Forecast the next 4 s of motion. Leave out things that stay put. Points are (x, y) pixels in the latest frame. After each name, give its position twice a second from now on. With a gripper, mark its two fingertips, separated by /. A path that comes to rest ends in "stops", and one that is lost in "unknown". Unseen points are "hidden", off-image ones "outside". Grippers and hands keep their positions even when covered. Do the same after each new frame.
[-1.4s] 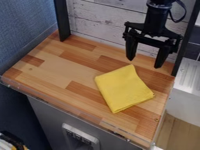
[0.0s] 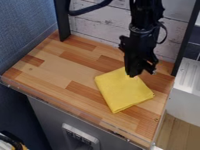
yellow folded cloth: (123, 88) (123, 88) (123, 88) (124, 89) (125, 93) stops
black robot gripper: (128, 75)/(132, 77) (123, 84)/(126, 86) (121, 91)/(124, 93) (123, 93)/(126, 94) (125, 94)/(130, 96) (99, 70)/(117, 78) (73, 52)/(95, 59) (60, 40)/(80, 45) (54, 39)/(75, 44)

